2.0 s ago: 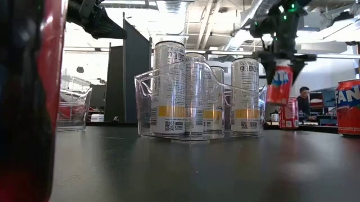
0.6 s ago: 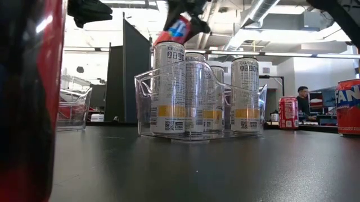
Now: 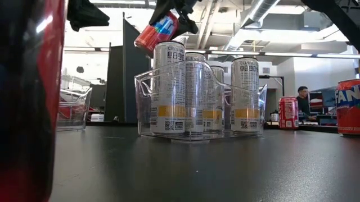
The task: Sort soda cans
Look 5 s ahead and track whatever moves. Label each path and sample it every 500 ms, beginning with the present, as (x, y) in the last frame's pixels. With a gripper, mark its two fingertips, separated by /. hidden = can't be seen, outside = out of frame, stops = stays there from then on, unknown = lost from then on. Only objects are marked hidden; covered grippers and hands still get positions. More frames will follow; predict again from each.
clear plastic bin: (45, 103) (45, 103) (45, 103) (45, 103) (45, 103) (47, 103) (54, 103) (71, 103) (95, 102) (103, 102) (103, 102)
red Fanta can: hidden hidden hidden hidden hidden hidden (55, 104) (76, 104) (108, 104) (119, 104) (119, 104)
left gripper: (109, 24)/(109, 19) (92, 44)/(84, 37) (64, 57)/(56, 51) (45, 67)/(37, 62) (36, 74)/(30, 70) (31, 80)/(25, 77) (33, 81)/(27, 79) (39, 83)/(34, 81) (54, 85)/(48, 84) (64, 89)/(57, 86) (61, 81)/(52, 79)

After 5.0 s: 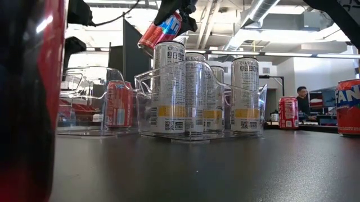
red Fanta can: (160, 34) (156, 35) (149, 51) (143, 64) (144, 73) (143, 89) (142, 95) (142, 99) (138, 103) stops
left gripper: (61, 81)/(52, 79) (71, 47)/(56, 48) (76, 45)/(59, 46) (87, 42)/(72, 42) (112, 46)/(107, 45) (119, 58)/(113, 60) (122, 62)/(116, 65) (124, 64)/(118, 66) (124, 64)/(117, 67) (120, 61)/(115, 64) (113, 53)/(111, 55)
right gripper: (155, 25)/(173, 38) (151, 24)/(170, 38) (144, 42)/(163, 54) (138, 57)/(157, 67) (138, 65)/(157, 76) (138, 80)/(157, 90) (137, 86)/(156, 96) (137, 88)/(157, 97) (135, 88)/(157, 97) (134, 87)/(158, 96) (136, 88)/(161, 96)

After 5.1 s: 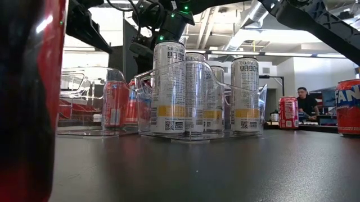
left gripper: (112, 52)/(110, 53) (110, 54)/(107, 56) (105, 43)/(102, 44) (100, 45)/(98, 46) (98, 45)/(96, 47) outside outside outside outside outside outside
right gripper: (137, 88)/(161, 96) (135, 86)/(161, 94) (133, 81)/(159, 89) (136, 73)/(160, 82) (137, 61)/(160, 70) (138, 43)/(159, 53) (138, 24)/(158, 36) (139, 8)/(157, 20) (139, 0)/(157, 9) (136, 0)/(153, 3) outside

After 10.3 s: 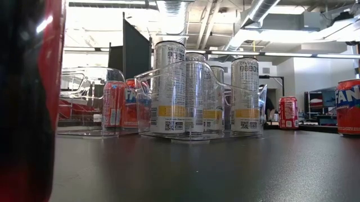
red Fanta can: hidden hidden hidden hidden hidden (70, 28) (98, 46) (106, 71) (100, 89) (100, 98) (100, 102)
left gripper: outside outside outside outside outside (62, 31)/(72, 26) (94, 51)/(104, 48) (101, 76)/(111, 73) (96, 95)/(104, 91) (96, 105)/(104, 100) (95, 107)/(104, 103)

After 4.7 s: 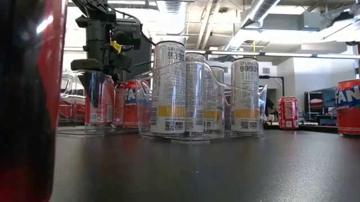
left gripper: (95, 108)/(103, 103) (95, 107)/(105, 103) (98, 92)/(105, 88) (106, 54)/(106, 50) (114, 16)/(107, 12) (118, 16)/(112, 13) (115, 12)/(104, 17) (103, 0)/(87, 14) outside outside outside
right gripper: outside outside outside outside outside outside outside (295, 52)/(319, 54) (318, 62)/(348, 63) (332, 77)/(359, 76) (334, 87)/(359, 86)

